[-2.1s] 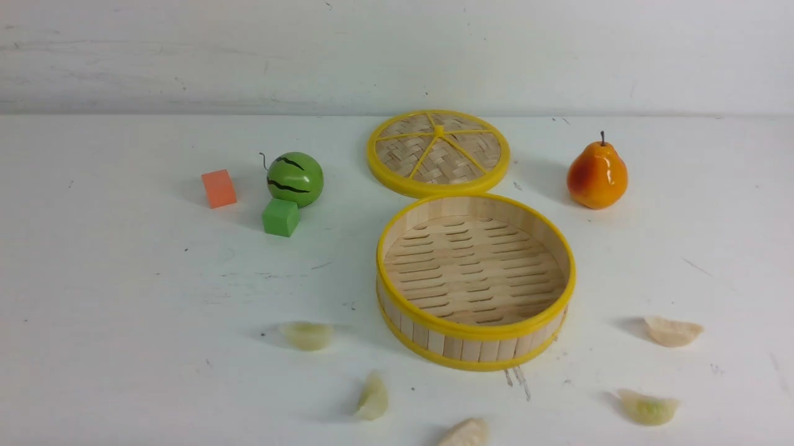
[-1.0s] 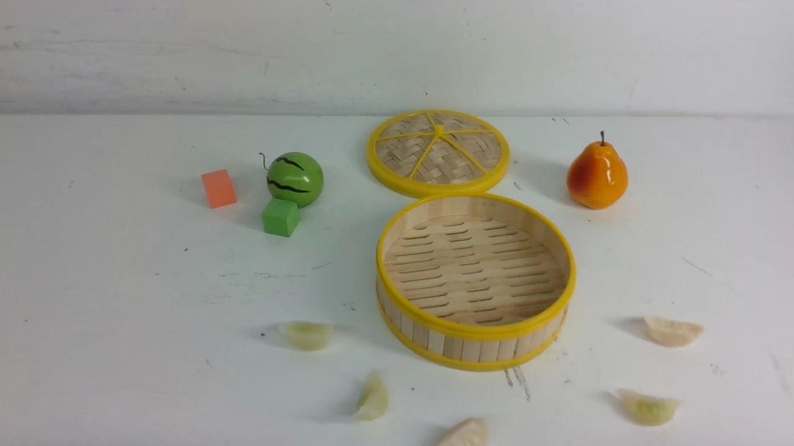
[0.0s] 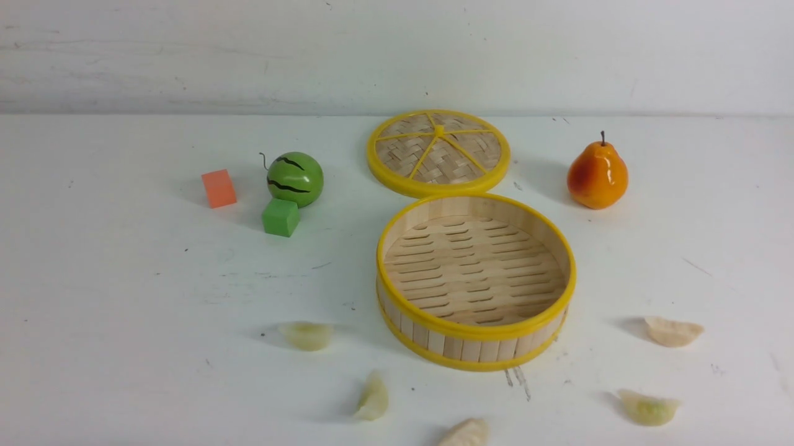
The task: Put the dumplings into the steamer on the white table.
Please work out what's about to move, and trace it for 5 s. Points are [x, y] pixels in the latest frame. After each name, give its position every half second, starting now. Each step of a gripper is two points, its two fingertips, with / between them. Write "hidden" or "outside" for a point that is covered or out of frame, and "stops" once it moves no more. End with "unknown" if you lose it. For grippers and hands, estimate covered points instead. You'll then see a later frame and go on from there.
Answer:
pale green dumpling: [308, 334] [308, 334] [308, 334] [308, 334] [308, 334] hidden hidden hidden [499, 254] stops
robot's left gripper: outside outside/[72, 440] [79, 413]/[80, 413] [135, 380]/[135, 380] [243, 312]/[281, 338] [299, 326]/[319, 364] [333, 260]/[353, 273] [498, 237]/[522, 243] [463, 236]/[516, 251] [374, 109]/[445, 127] [305, 353]/[364, 377]
robot's right gripper: outside outside outside [715, 380]/[715, 380] [699, 387]/[700, 387] [699, 387]/[700, 387] [699, 385]/[700, 384] [726, 437]/[729, 435] outside outside outside

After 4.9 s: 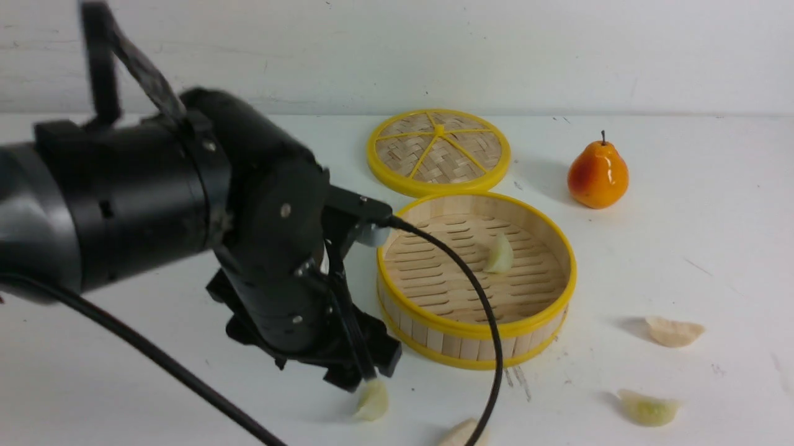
pale green dumpling: [372, 396] hidden hidden hidden [474, 278] [490, 282] hidden hidden [493, 287] stops
cream dumpling: [464, 435] [464, 435] [464, 435] [464, 435] [464, 435] [461, 435] [454, 436] [447, 437] [444, 248] [411, 260] [424, 266]
robot's left gripper: [289, 347]/[349, 375] [336, 409]/[386, 424] [369, 333]/[397, 342] [453, 238]/[478, 244] [444, 250]/[482, 259] [479, 162]/[550, 178] [419, 390]/[476, 428] [438, 431]/outside [436, 219]/[464, 227] [403, 262]/[429, 266] [387, 137]/[447, 145]
robot's right gripper: outside outside outside outside outside outside outside outside outside [712, 395]/[713, 394] [628, 404]/[669, 370]

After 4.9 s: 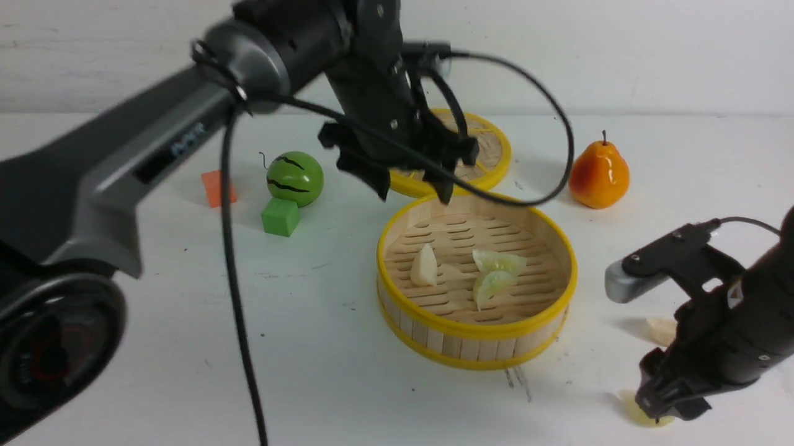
pale green dumpling: [648, 408] [651, 401] [614, 370] [551, 325] [487, 280] [462, 261] stops
cream dumpling: [672, 331] hidden hidden hidden [672, 331] [641, 313] [588, 283] [535, 253] [510, 241] [505, 239] [500, 238]
robot's left gripper: [390, 189]/[447, 197] [303, 19]/[363, 25] [120, 319]/[151, 327] [0, 419]/[35, 425] outside/[5, 433] outside/[9, 426] outside outside outside outside outside
robot's right gripper: [645, 406]/[683, 379] [625, 429]/[641, 413] [527, 249]/[544, 240] [442, 242]/[465, 234] [539, 221]/[587, 196] [639, 333]/[668, 308] [655, 344]/[670, 332] [502, 229]/[521, 221] [486, 214]/[524, 204] [515, 109]/[521, 107] [644, 145]/[645, 145]

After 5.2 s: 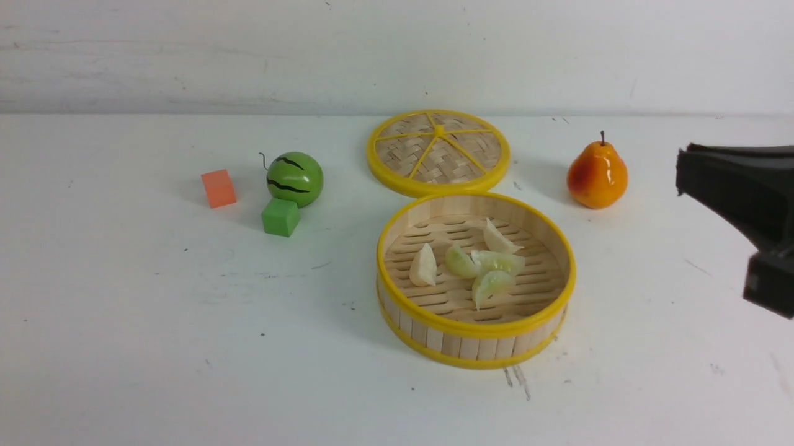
robot's right gripper: [678, 165]/[679, 165] [695, 174]/[696, 173] [753, 248]/[753, 248] outside outside stops

